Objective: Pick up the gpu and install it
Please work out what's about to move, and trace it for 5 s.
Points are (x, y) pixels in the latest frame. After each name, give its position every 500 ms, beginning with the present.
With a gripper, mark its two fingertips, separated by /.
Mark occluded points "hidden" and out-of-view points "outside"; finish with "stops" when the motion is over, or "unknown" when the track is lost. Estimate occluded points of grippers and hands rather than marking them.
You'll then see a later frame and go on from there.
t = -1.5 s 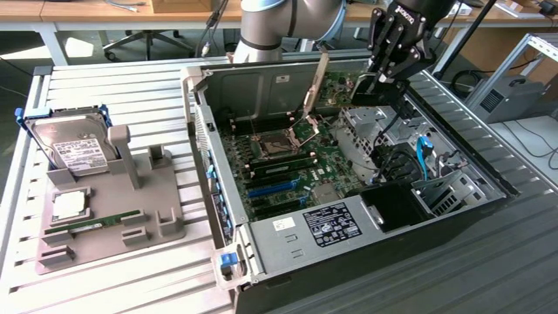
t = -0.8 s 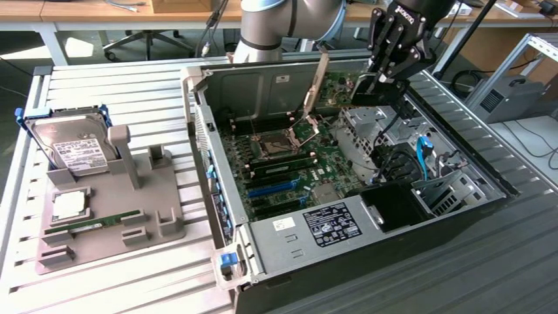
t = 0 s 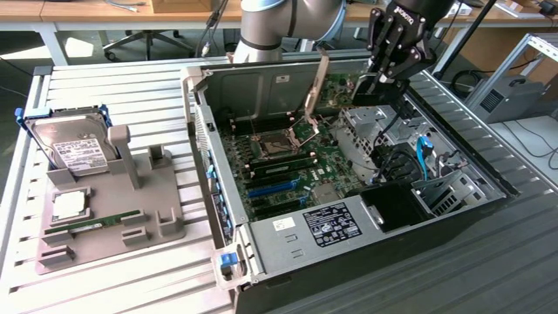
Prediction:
green graphics card with black cooler: (356, 90) (353, 90) (351, 91) (348, 91) (341, 93) (332, 94) (329, 94) (327, 93) (327, 94) (326, 97) (324, 103)
gripper: (372, 78)/(376, 86) (372, 78)/(377, 86) (371, 79)/(377, 86) (366, 79)/(371, 87) (357, 80)/(361, 88) (349, 81)/(354, 89) (345, 82)/(350, 89) (344, 80)/(348, 88) (344, 80)/(348, 88) (343, 83)/(347, 91) (340, 92)/(344, 100)

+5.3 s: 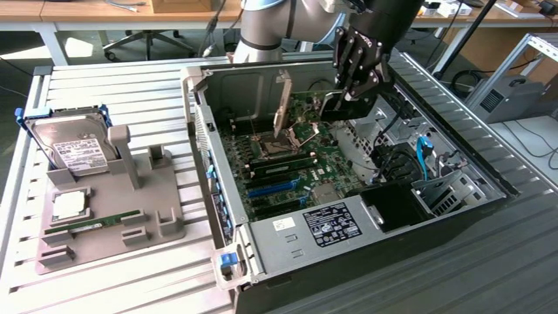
green graphics card with black cooler: (323, 106) (322, 109) (321, 112) (320, 115) (319, 118) (316, 122) (313, 126) (310, 131) (308, 133) (304, 133) (300, 134)
gripper: (338, 96)/(342, 103) (337, 99)/(341, 106) (336, 102)/(340, 110) (335, 105)/(338, 113) (333, 109)/(337, 116) (333, 110)/(337, 117) (327, 112)/(330, 120) (323, 122)/(326, 130) (322, 124)/(326, 131) (317, 125)/(321, 132) (314, 125)/(317, 133)

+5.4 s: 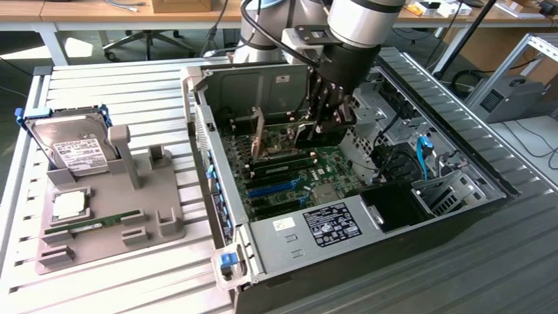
green graphics card with black cooler: (297, 134) (298, 136) (299, 138) (300, 141) (300, 143) (299, 145) (297, 147) (296, 149) (296, 151) stops
gripper: (312, 126)/(315, 133) (312, 126)/(315, 134) (313, 129)/(317, 137) (315, 132)/(318, 140) (314, 133)/(318, 141) (313, 136)/(317, 144) (312, 138)/(316, 146) (312, 139)/(315, 147) (312, 140)/(315, 147) (310, 142)/(314, 150) (309, 145)/(312, 153)

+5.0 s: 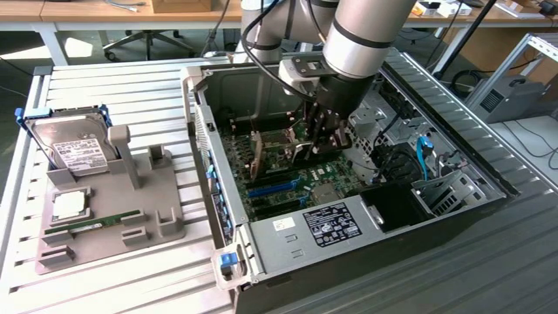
green graphics card with black cooler: (294, 154) (293, 156) (292, 158) (291, 159) (290, 159) (289, 160) (288, 161) (286, 162) (282, 163) stops
gripper: (309, 145)/(312, 153) (308, 148)/(311, 156) (307, 150)/(310, 158) (306, 151)/(309, 159) (305, 152)/(308, 160) (303, 153)/(306, 161) (303, 154)/(306, 162) (302, 155)/(305, 163) (298, 156)/(301, 164) stops

